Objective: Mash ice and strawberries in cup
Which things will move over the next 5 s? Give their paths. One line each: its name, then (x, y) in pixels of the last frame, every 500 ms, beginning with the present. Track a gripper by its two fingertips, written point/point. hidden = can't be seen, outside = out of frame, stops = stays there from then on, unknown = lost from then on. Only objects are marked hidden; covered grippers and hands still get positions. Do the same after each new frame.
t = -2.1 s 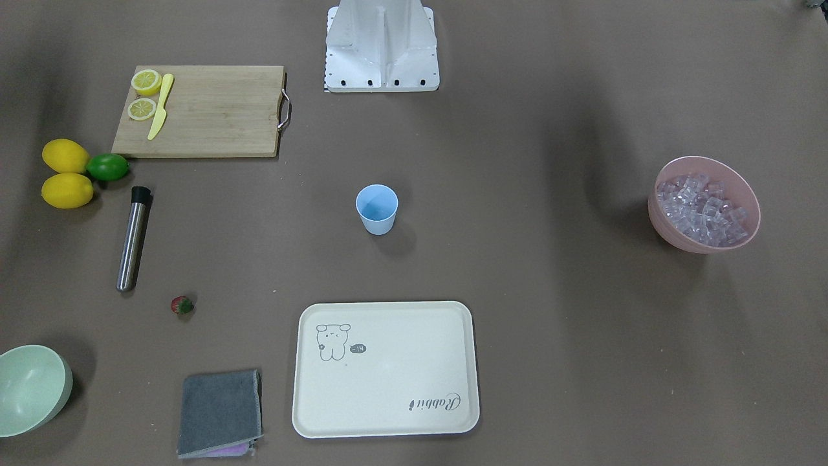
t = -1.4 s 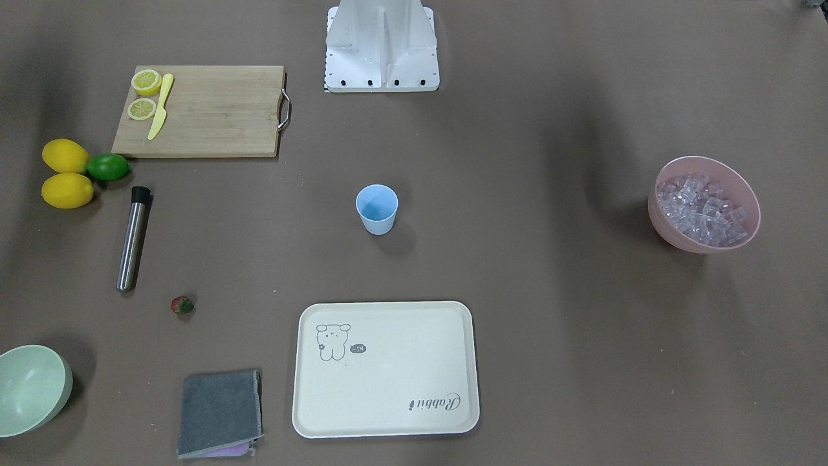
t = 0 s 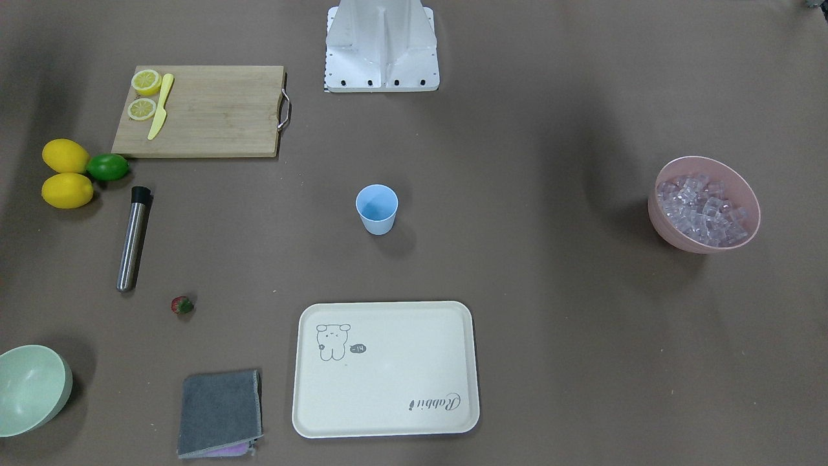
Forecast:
robot's left gripper: outside outside outside outside/(806, 204) (790, 215)/(739, 205) (752, 204)/(705, 193) (735, 203)/(693, 193) (725, 205)/(698, 198) (729, 207)/(701, 200) stops

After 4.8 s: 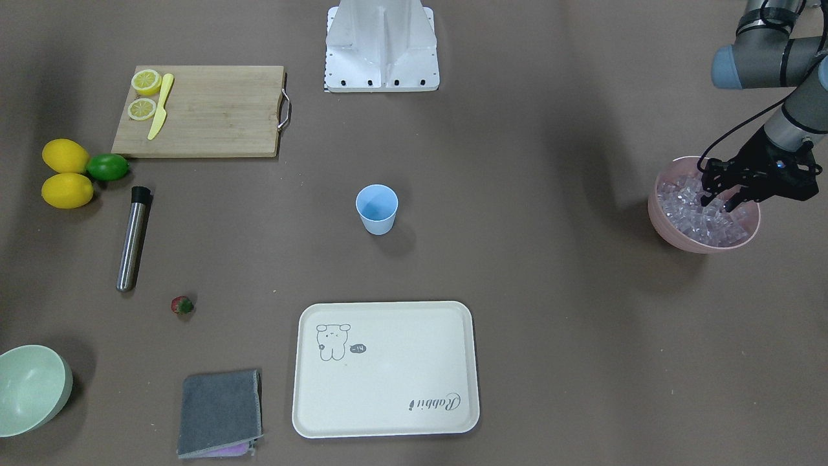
clear ice cube: (714, 205) (715, 205) (715, 206) (712, 214) (691, 226) (589, 219) (488, 212) (437, 211) (411, 212) (386, 213) (377, 215)
robot's left gripper: (726, 209)/(702, 203) (720, 208)/(706, 205) (717, 207)/(706, 204) (723, 215)/(711, 211) (700, 230)/(688, 226) (604, 234)/(593, 231) (494, 222)/(483, 220) (411, 196)/(399, 194) (394, 196)/(383, 195) (384, 193)/(373, 191) (399, 189)/(360, 184)

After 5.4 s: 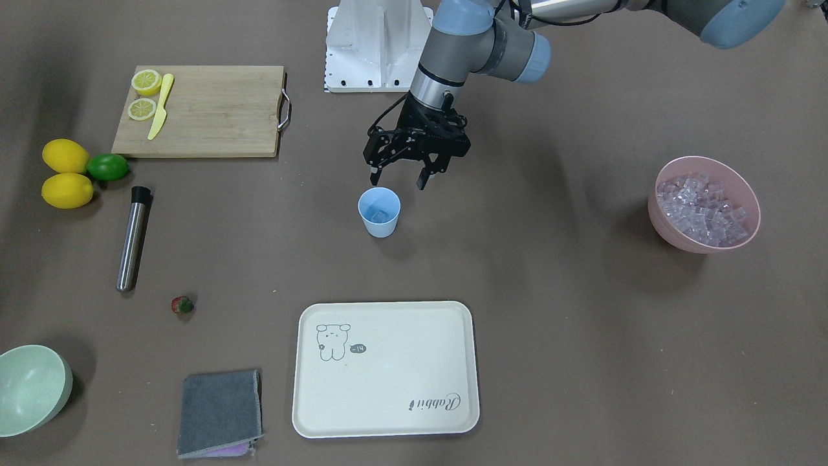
robot's left gripper: (418, 189)/(375, 184) (492, 170)/(445, 166) (616, 180)/(566, 171) (704, 205)/(653, 187) (719, 217)/(673, 195) (722, 202)/(679, 181) (719, 203)/(678, 185) (714, 204)/(677, 187) (705, 203)/(671, 188) (694, 202)/(663, 188) (693, 201)/(665, 188)

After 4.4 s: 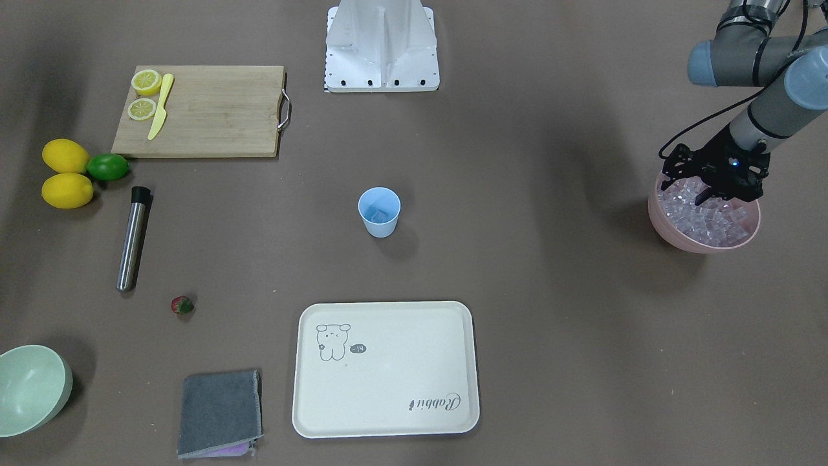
clear ice cube: (683, 194) (683, 194) (683, 194) (681, 194) (667, 197) (636, 205) (596, 210) (525, 204) (453, 199) (394, 195) (388, 203)
robot's left gripper: (695, 202)/(663, 188) (694, 201)/(664, 188) (690, 200)/(667, 190) (684, 198)/(672, 192) (700, 199)/(687, 193) (690, 210)/(676, 205) (584, 214)/(571, 212) (459, 206)/(446, 205) (407, 201)/(394, 200) (395, 197)/(382, 196) (403, 195)/(370, 192)

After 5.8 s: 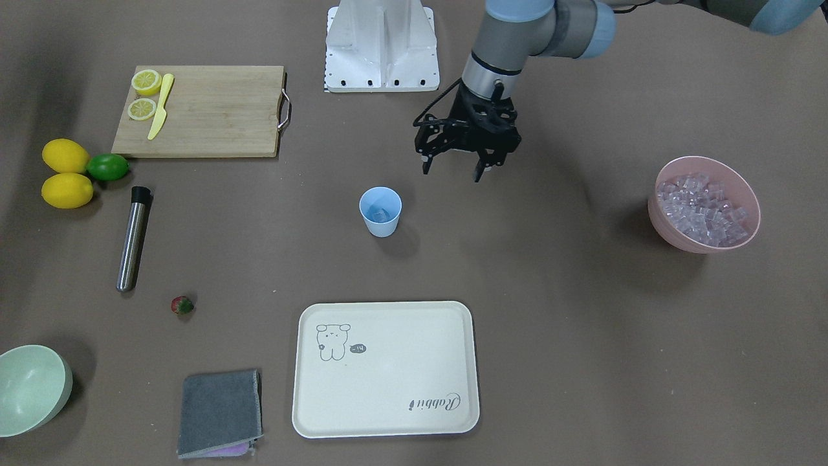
robot's left gripper: (473, 181)/(427, 173) (594, 183)/(546, 173) (702, 187)/(650, 175) (736, 206)/(686, 194) (734, 199)/(687, 188) (730, 194)/(685, 184) (720, 194)/(685, 187) (709, 194)/(675, 186) (703, 193)/(671, 185) stops

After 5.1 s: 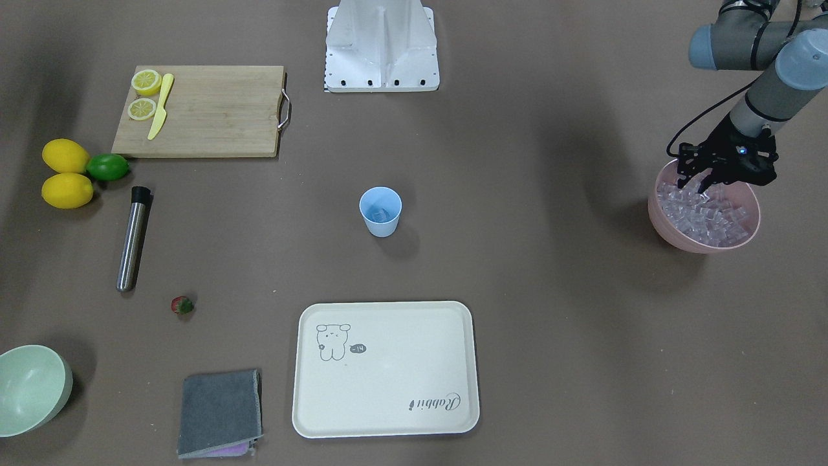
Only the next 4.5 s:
clear ice cube: (691, 189) (688, 188) (687, 193) (658, 203) (602, 216) (505, 215) (429, 199) (393, 201) (378, 211) (378, 211)
robot's left gripper: (698, 191)/(679, 186) (695, 189)/(682, 186) (692, 198)/(679, 194) (672, 214)/(659, 210) (603, 223)/(591, 221) (500, 220)/(488, 218) (424, 201)/(412, 201) (394, 202)/(382, 202) (398, 197)/(373, 197) (428, 180)/(384, 178)

